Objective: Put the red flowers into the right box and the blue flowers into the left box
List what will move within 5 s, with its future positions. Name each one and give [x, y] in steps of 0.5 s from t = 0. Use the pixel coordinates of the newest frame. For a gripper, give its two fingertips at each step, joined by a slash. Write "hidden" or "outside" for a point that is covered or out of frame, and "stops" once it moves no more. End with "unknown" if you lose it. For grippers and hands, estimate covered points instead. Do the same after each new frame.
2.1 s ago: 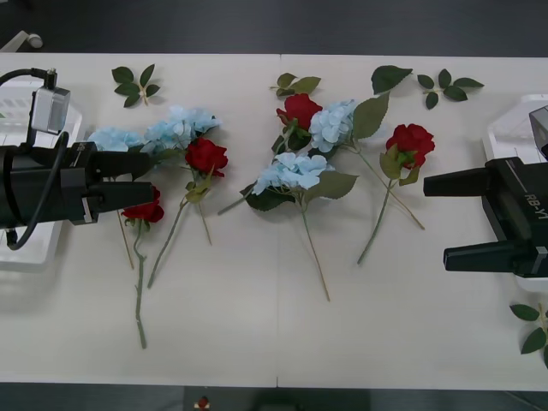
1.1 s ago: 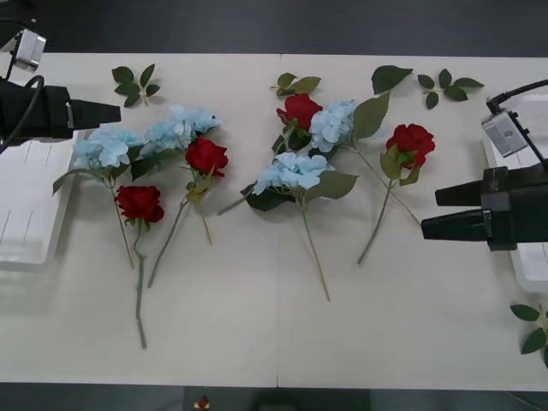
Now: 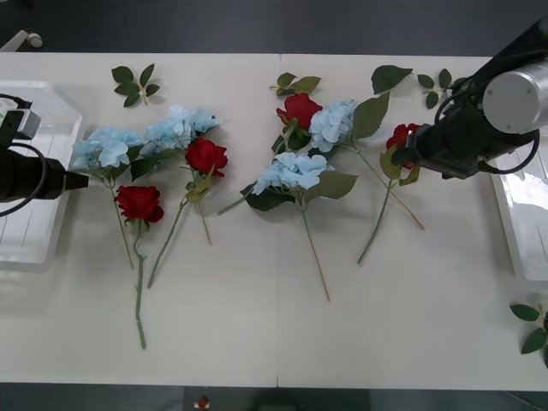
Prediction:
red rose: [401, 167] [401, 167] [400, 168] [403, 171] [426, 154] [501, 137] [546, 141] hidden [546, 164] stops
blue hydrangea: [105, 164] [105, 164] [110, 164] [115, 165] [117, 167] [95, 149] [21, 87] hidden hidden hidden [0, 154]
robot's left gripper: [83, 181]/[40, 179] [98, 177]/[56, 177] [120, 183]/[78, 181] [129, 187]/[86, 183] [118, 192]/[105, 191] [96, 180]/[96, 180] outside outside outside outside [22, 116]/outside
robot's right gripper: [397, 159]/[441, 173] [388, 153]/[427, 172] [387, 160]/[412, 171] [399, 166]/[399, 167] [419, 147]/[419, 147] [510, 122]/[510, 122] outside outside [544, 141]/outside [442, 161]/[485, 147] [367, 179]/[404, 164]

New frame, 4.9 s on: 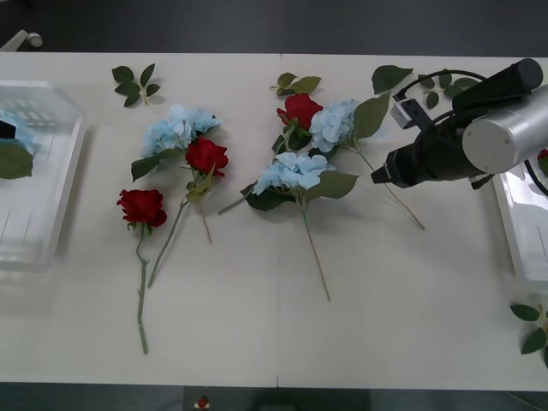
blue hydrangea: [352, 138] [352, 138] [352, 138] [351, 140] [358, 123] [370, 93] [343, 94] [312, 100] [281, 123] [277, 132] [286, 126]
robot's left gripper: [10, 129]/outside [122, 133]/[80, 123] [153, 207]/[119, 200] [147, 223]/[110, 211] [141, 221]/[103, 205] [152, 233]/[115, 217] [137, 194]/[105, 184] [141, 199]/[138, 178] [203, 241]/[214, 216] [249, 299]/[259, 266] [302, 298]/[302, 263]
robot's right gripper: [374, 177]/[411, 162] [350, 164]/[388, 152] [340, 170]/[364, 162] [352, 162]/[352, 162] [359, 144]/[359, 144] [358, 127]/[358, 127] [338, 134]/[339, 134] [294, 146]/[295, 145] [258, 180]/[258, 180] [271, 181]/[271, 181] [270, 181]/[271, 181]

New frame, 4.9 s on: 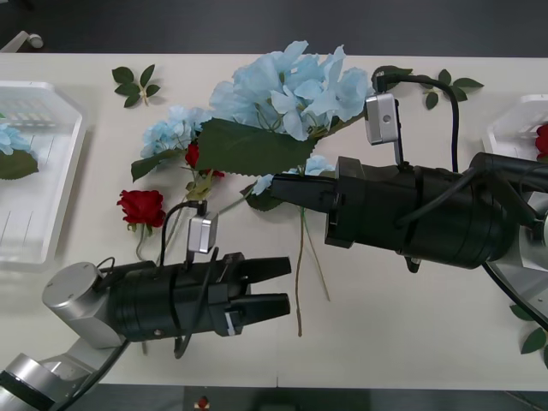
blue hydrangea: [286, 126] [286, 125] [287, 122] [294, 104] [176, 49] [49, 26] [0, 39] hidden hidden hidden hidden
blue hydrangea: [299, 191] [299, 191] [299, 191] [299, 191] [299, 191] [299, 191] [299, 191] [299, 191] [299, 188] [297, 172] [296, 157]
robot's left gripper: [290, 301]/[292, 266] [322, 287]/[319, 254] [324, 269]/[324, 268] [321, 255]/[321, 254] [217, 191]/[217, 191] [60, 142]/[60, 142] outside outside outside outside [64, 187]/[38, 184]
robot's right gripper: [271, 181]/[271, 181] [270, 180]/[271, 180] [271, 178]/[271, 177] [269, 179]/[275, 172] [263, 185]/[279, 167] [270, 193]/[294, 180] [290, 210]/[334, 202] [297, 211]/[340, 207] [288, 215]/[330, 210] [306, 212]/[312, 211] [301, 197]/[301, 197]

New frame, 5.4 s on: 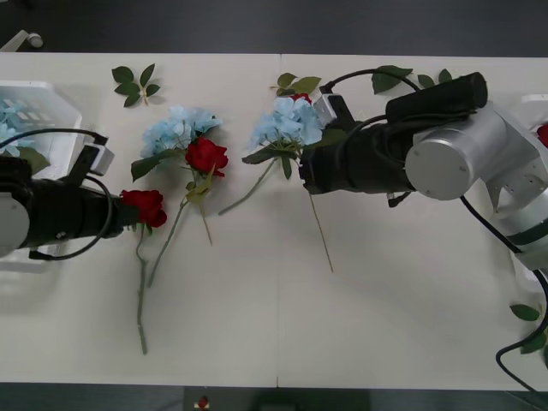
blue hydrangea: [295, 145] [299, 123] [281, 111] [270, 106] [261, 100] [260, 98] [256, 95] [185, 69] [75, 73] [0, 73] hidden
robot's left gripper: [143, 215]/[108, 204] [166, 214]/[135, 197] [145, 241]/[134, 210] [233, 285]/[233, 249] [286, 283]/[285, 247] [295, 240]/[294, 235] [284, 231]/[284, 231] [210, 191]/[210, 191] [82, 168]/[82, 168] outside outside
robot's right gripper: [302, 171]/[302, 171] [305, 157]/[305, 156] [279, 159]/[279, 159] [264, 148]/[264, 148] [256, 150]/[256, 150] [256, 150]/[256, 150] [254, 150]/[256, 148] [243, 156]/[265, 144] [245, 152]/[275, 149] [267, 160]/[306, 167] [274, 142]/[312, 162]

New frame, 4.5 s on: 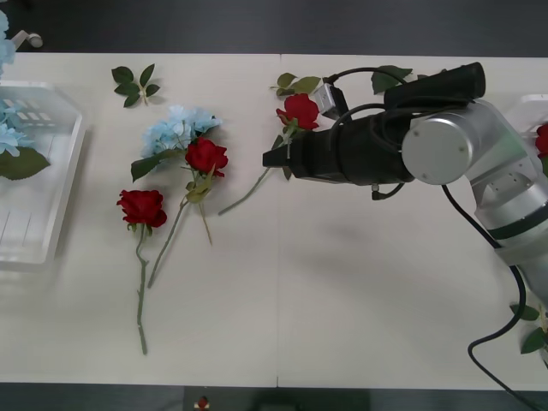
red rose: [289, 137] [289, 137] [289, 137] [289, 137] [289, 139] [295, 139] [316, 113] [383, 96] [481, 85] [539, 79] hidden
red rose: [141, 234] [141, 234] [141, 234] [141, 234] [141, 234] [141, 234] [141, 234] [141, 234] [141, 234] [138, 232] [128, 226]
robot's left gripper: outside outside outside outside [20, 158]/outside [97, 180]/[60, 165] [148, 221]/[113, 202] [143, 237]/[106, 219] [144, 236]/[115, 222] [151, 241]/[126, 230] [145, 227]/[145, 227]
robot's right gripper: [267, 160]/[306, 167] [274, 142]/[312, 162] [267, 132]/[302, 157] [266, 147]/[302, 169] [276, 158]/[299, 172] [288, 165]/[288, 165] [296, 151]/[296, 151] [363, 114]/[363, 114] [476, 98]/[476, 98] outside outside

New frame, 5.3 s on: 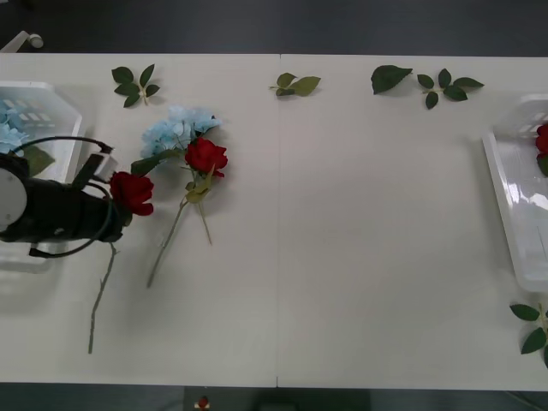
red rose: [122, 223] [140, 166] [171, 125] [249, 137] [298, 122] [331, 135] [335, 135] [335, 136] [334, 137] [359, 112] [470, 86]
robot's left gripper: [124, 218]/[124, 217] [102, 152]/[102, 152] [192, 128]/[192, 128] [275, 139]/[275, 139] [316, 118]/[315, 118] [350, 139]/[349, 138] [353, 138]/[352, 138] [352, 138]/[352, 138] [349, 138]/[339, 133] [245, 178]/[237, 159] [119, 191]/[118, 185]
robot's right gripper: outside outside [490, 141]/[535, 143] [443, 185]/[459, 171] [412, 247]/[413, 207] [372, 248]/[372, 210] [349, 263]/[352, 224] [334, 257]/[337, 234] [336, 245]/[336, 244] [359, 220]/[359, 219] [475, 181]/[475, 181]

